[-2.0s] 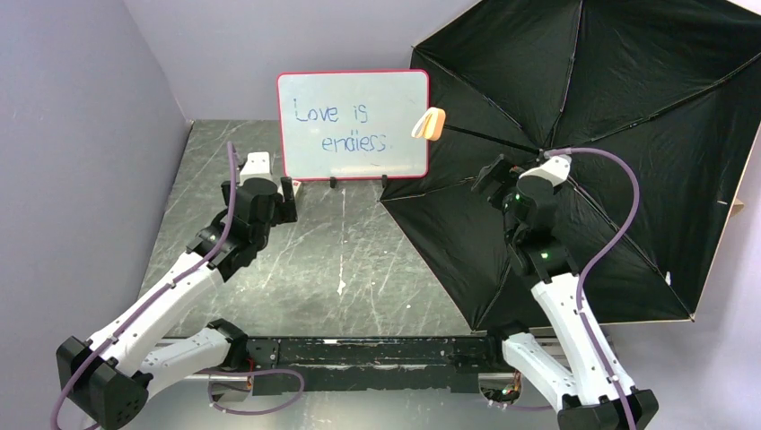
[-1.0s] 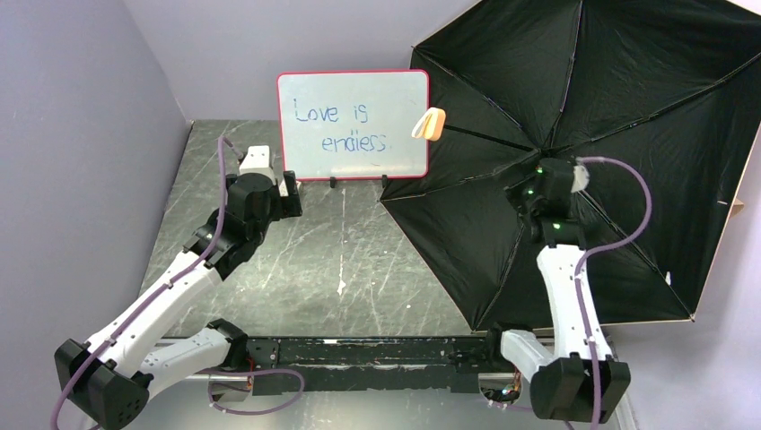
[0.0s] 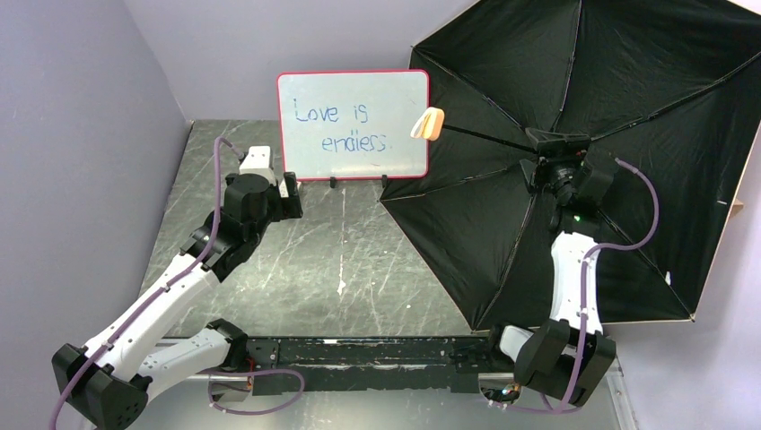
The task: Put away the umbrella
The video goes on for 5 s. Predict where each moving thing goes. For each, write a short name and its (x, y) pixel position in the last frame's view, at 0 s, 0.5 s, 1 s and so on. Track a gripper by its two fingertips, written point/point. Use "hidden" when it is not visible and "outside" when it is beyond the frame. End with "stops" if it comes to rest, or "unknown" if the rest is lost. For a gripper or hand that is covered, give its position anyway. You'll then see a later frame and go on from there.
beige and black umbrella: (579, 159) (580, 159) (576, 147) (595, 129) (616, 96) (599, 78) (566, 68) (532, 67) (488, 67) (458, 77) (437, 97)
robot's left gripper: (261, 193)/(297, 192) (263, 193)/(298, 193) (263, 194)/(298, 194) (262, 194)/(299, 195) (280, 173)/(315, 179) (312, 150)/(339, 162) (341, 143)/(364, 157) (411, 157)/(428, 182) (448, 156)/(464, 182) (465, 152)/(479, 174) (468, 143)/(476, 155)
robot's right gripper: (528, 130)/(523, 159) (524, 127)/(520, 151) (517, 136)/(515, 142) (548, 104)/(548, 107) (574, 57)/(574, 59) (551, 12)/(552, 14) (506, 19)/(507, 21) (486, 32)/(486, 34) (459, 43)/(459, 44) (430, 57)/(430, 57) (417, 68)/(417, 69)

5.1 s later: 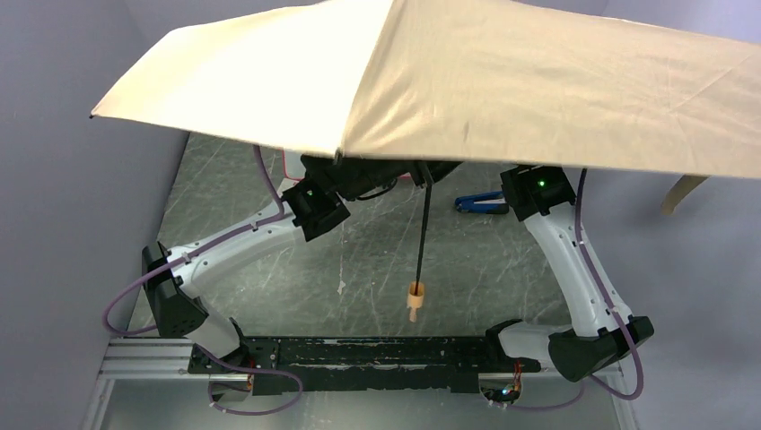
beige and black umbrella: (434, 100) (422, 152) (405, 142) (398, 133) (398, 132) (399, 131) (404, 137) (409, 139) (409, 144) stops
robot's left gripper: (469, 145)/(474, 152) (460, 142)/(461, 144) (435, 132)/(437, 133) (431, 134)/(433, 135) (425, 134)/(427, 135) (434, 139)/(436, 140) (436, 147)/(438, 148) (440, 153)/(441, 154) (440, 154)/(441, 155) (436, 151)/(437, 151) (438, 160)/(440, 161)
robot's right gripper: (416, 69)/(416, 69) (427, 77)/(431, 77) (428, 76)/(437, 76) (417, 56)/(426, 57) (413, 60)/(424, 59) (400, 85)/(409, 80) (416, 74)/(421, 66) (412, 62)/(413, 58) (418, 53)/(418, 50) (411, 51)/(411, 50) (420, 66)/(421, 65)

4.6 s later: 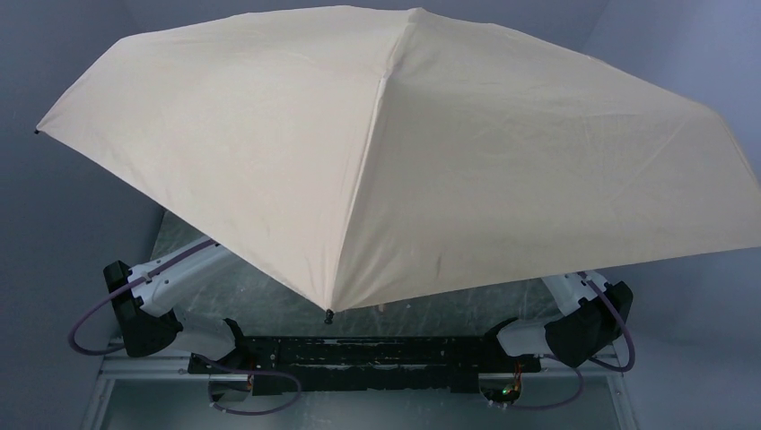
beige and black umbrella: (404, 145) (410, 152) (413, 158) (411, 156) (413, 154) (416, 157) (416, 157) (408, 157) (408, 156) (407, 157) (412, 165)
robot's left gripper: (436, 150)/(437, 151) (439, 162)/(441, 163) (444, 166)/(445, 167) (445, 164)/(446, 165) (444, 164)/(445, 165) (444, 171)/(445, 172) (441, 172)/(442, 173) (438, 167)/(439, 168) stops
robot's right gripper: (411, 51)/(411, 51) (422, 67)/(423, 67) (429, 64)/(431, 62) (430, 50)/(433, 47) (426, 52)/(428, 50) (431, 65)/(433, 63) (428, 81)/(430, 78) (419, 86)/(422, 83) (413, 73)/(414, 70) (410, 62)/(410, 60) (407, 69)/(407, 68)

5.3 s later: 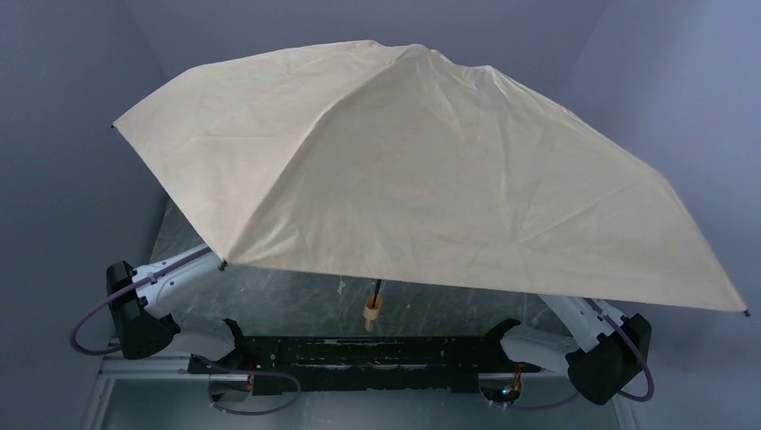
beige and black umbrella: (423, 173) (426, 163) (429, 153) (429, 143) (426, 138) (438, 142) (463, 136) (468, 121) (430, 126) (433, 128) (442, 128)
robot's left gripper: (435, 178)/(437, 179) (432, 177)/(434, 178) (426, 180)/(427, 181) (406, 157)/(419, 169) (408, 194)/(417, 207) (396, 219)/(402, 231) (397, 232)/(398, 233) (400, 238)/(401, 239) (411, 190)/(411, 191) (408, 182)/(423, 196) (405, 200)/(417, 213)
robot's right gripper: (414, 100)/(415, 100) (412, 102)/(414, 102) (407, 121)/(409, 121) (430, 83)/(432, 85) (442, 68)/(445, 70) (453, 62)/(457, 64) (456, 63)/(461, 65) (449, 106)/(452, 109) (402, 158)/(405, 160) (416, 142)/(421, 144) (425, 136)/(430, 137)

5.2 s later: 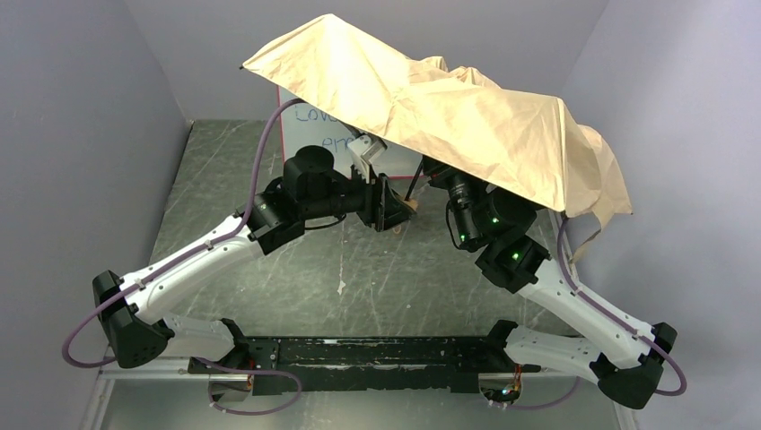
beige and black umbrella: (445, 128) (447, 128) (444, 144) (438, 156) (427, 162) (406, 191) (389, 206) (382, 203) (379, 216) (376, 230) (376, 233)
robot's left gripper: (404, 201)/(416, 214) (407, 204)/(413, 210) (405, 214)/(412, 219) (406, 198)/(414, 202) (382, 192)/(390, 196) (346, 220)/(355, 223) (341, 256)/(350, 258) (345, 243)/(354, 244) (344, 253)/(353, 255) (340, 242)/(360, 249) (300, 204)/(322, 206)
robot's right gripper: (427, 135)/(432, 136) (428, 134)/(434, 136) (426, 160)/(430, 162) (408, 180)/(411, 182) (382, 172)/(385, 176) (351, 200)/(353, 204) (348, 236)/(352, 239) (372, 238)/(390, 251) (410, 249)/(430, 257) (417, 202)/(445, 209) (449, 189)/(475, 198)

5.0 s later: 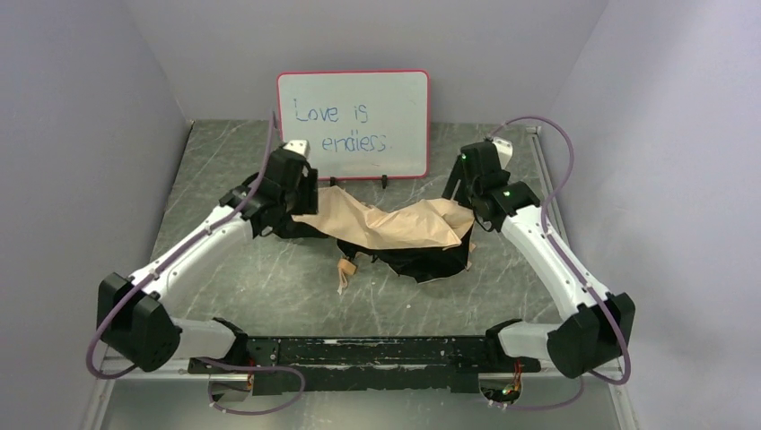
beige and black umbrella: (376, 233) (377, 234) (386, 240) (395, 243) (397, 242) stops
robot's left gripper: (295, 200)/(316, 202) (288, 201)/(302, 202) (335, 228)/(344, 232) (378, 249)/(387, 253) (371, 225)/(384, 229) (335, 219)/(351, 223) (319, 225)/(336, 227) (317, 228)/(334, 229) (316, 230)/(332, 232) stops
robot's right gripper: (451, 190)/(478, 200) (458, 228)/(478, 233) (438, 247)/(449, 250) (405, 253)/(415, 256) (412, 222)/(432, 229) (440, 144)/(467, 165) (444, 107)/(468, 137) (439, 117)/(464, 146) (426, 116)/(449, 146) (427, 98)/(439, 136) (431, 70)/(433, 113)

